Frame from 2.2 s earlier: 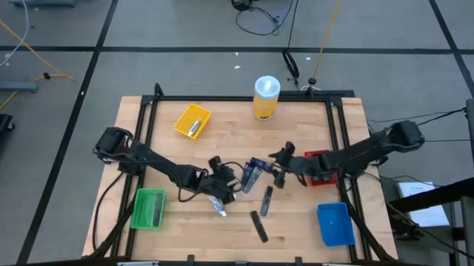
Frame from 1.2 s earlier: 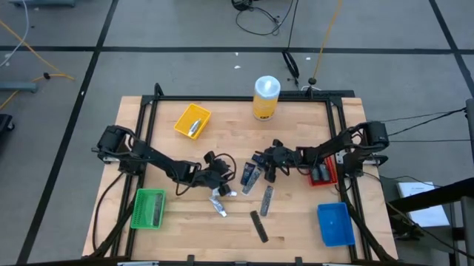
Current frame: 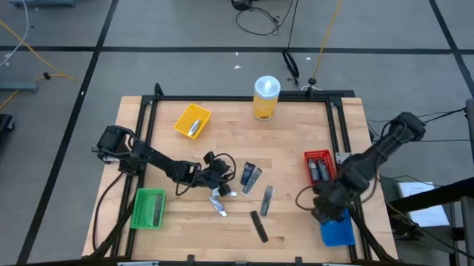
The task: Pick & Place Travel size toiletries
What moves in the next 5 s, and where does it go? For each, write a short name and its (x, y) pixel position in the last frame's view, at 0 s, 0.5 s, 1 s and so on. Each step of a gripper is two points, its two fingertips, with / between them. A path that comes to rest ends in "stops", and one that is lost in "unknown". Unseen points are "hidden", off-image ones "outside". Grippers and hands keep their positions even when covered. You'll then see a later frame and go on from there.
robot's left gripper: (232, 167)/(234, 173) (232, 167)/(234, 172) (232, 166)/(234, 172) (232, 166)/(234, 171) (232, 167)/(235, 173) (247, 198)/(246, 205) (259, 211)/(257, 217) (262, 210)/(262, 210) stops
robot's right gripper: (332, 219)/(333, 217) (337, 215)/(340, 213) (330, 227)/(336, 222) (295, 215)/(296, 208) (274, 201)/(273, 190) (269, 198)/(269, 186) (272, 197)/(272, 187) (274, 194)/(274, 185) (270, 184)/(272, 175) stops

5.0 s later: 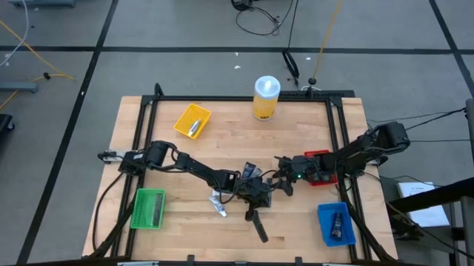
dark blue tube: (247, 174) (247, 174) (247, 174) (247, 174) (247, 174) (247, 174) (246, 172) (244, 170) (241, 166) stops
black comb in clear wrapper: (267, 194) (267, 195) (266, 197) (265, 194) (267, 185) (269, 182) (269, 183) (270, 184) (270, 187) (268, 186) (267, 185)
black comb in clear wrapper: (252, 180) (252, 180) (252, 180) (252, 180) (252, 180) hidden (251, 179) (249, 177) (246, 173) stops
robot's left gripper: (265, 207)/(265, 208) (264, 209)/(264, 209) (265, 211)/(265, 211) (263, 210)/(263, 210) (265, 197)/(265, 197) (256, 191)/(256, 191) (265, 196)/(265, 196) (263, 190)/(263, 190) (250, 177)/(250, 177) (271, 200)/(271, 200) (259, 203)/(259, 203)
robot's right gripper: (269, 185)/(271, 177) (268, 191)/(268, 182) (267, 183)/(268, 175) (267, 182)/(268, 174) (268, 186)/(268, 178) (270, 198)/(268, 189) (263, 177)/(265, 167) (267, 179)/(269, 170) (265, 184)/(268, 176) (265, 183)/(267, 174) (268, 186)/(269, 177)

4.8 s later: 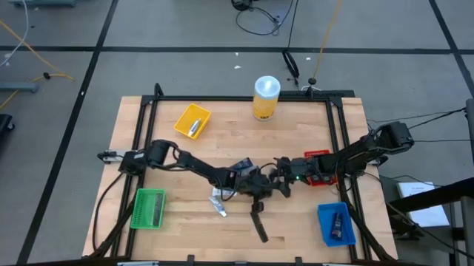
black comb in clear wrapper: (267, 185) hidden hidden (261, 191) (261, 191) (261, 190) (259, 189) (254, 188) (247, 188) stops
robot's left gripper: (268, 197)/(268, 197) (256, 203)/(256, 203) (253, 184)/(253, 184) (260, 185)/(260, 186) (260, 193)/(260, 194) (259, 190)/(259, 190) (259, 186)/(259, 186) (239, 196)/(239, 196) (245, 192)/(245, 193) (240, 188)/(240, 188) (231, 182)/(231, 182)

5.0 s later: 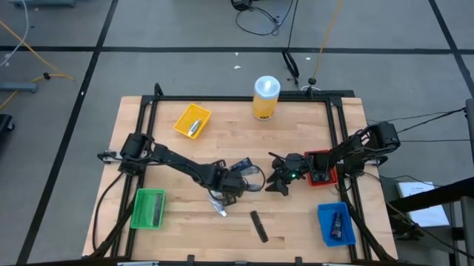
black comb in clear wrapper: (247, 188) (254, 189) (257, 190) (261, 190) (264, 190) (264, 189) stops
robot's left gripper: (231, 182)/(231, 182) (245, 184)/(245, 184) (245, 185)/(245, 185) (244, 186)/(244, 186) (245, 186)/(245, 186) (252, 183)/(252, 184) (260, 194)/(260, 194) (261, 189)/(261, 189) stops
robot's right gripper: (266, 191)/(268, 183) (268, 192)/(269, 185) (273, 194)/(274, 186) (274, 194)/(276, 186) (277, 195)/(278, 187) (278, 194)/(279, 185) (277, 197)/(278, 189) (275, 199)/(275, 191) (271, 191)/(274, 184) stops

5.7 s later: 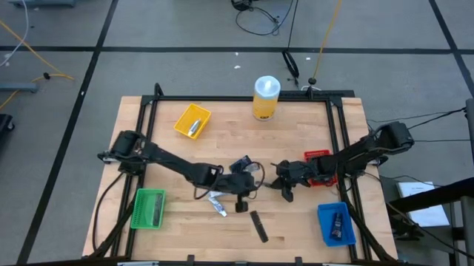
black comb in clear wrapper: (262, 185) (261, 185) (258, 186) (254, 187) hidden hidden hidden hidden (152, 207) stops
robot's left gripper: (258, 188)/(258, 188) (255, 178)/(256, 190) (256, 180)/(257, 186) (229, 190)/(229, 191) (160, 211)/(160, 211) (138, 214)/(138, 214) (137, 209)/(136, 211) (150, 190)/(148, 200) (152, 186)/(154, 195) (218, 175)/(219, 178) (231, 153)/(236, 162)
robot's right gripper: (269, 186)/(269, 186) (259, 185)/(259, 185) (259, 186)/(259, 185) (259, 194)/(257, 187) (259, 197)/(257, 187) (260, 202)/(258, 191) (260, 202)/(258, 192) (262, 204)/(259, 194) (262, 204)/(259, 194) (263, 201)/(260, 191) (265, 200)/(262, 190)

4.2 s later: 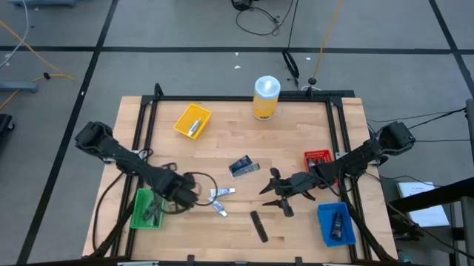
dark blue tube: (240, 164) (240, 164) (240, 164) (241, 163) (251, 171) (261, 181) (262, 180) (262, 181) hidden hidden hidden
robot's left gripper: (177, 185)/(178, 191) (228, 165)/(230, 169) (232, 157)/(238, 167) (233, 160)/(237, 167) (246, 172)/(247, 176) (255, 179)/(256, 185) (256, 178)/(257, 185) (256, 179)/(257, 188) (243, 175)/(245, 187) stops
robot's right gripper: (262, 204)/(259, 194) (264, 200)/(262, 190) (268, 206)/(265, 196) (270, 210)/(267, 200) (265, 198)/(263, 185) (259, 186)/(259, 171) (257, 184)/(257, 172) (259, 183)/(259, 179) (294, 197)/(293, 194) (337, 224)/(335, 220) (337, 229)/(334, 223)

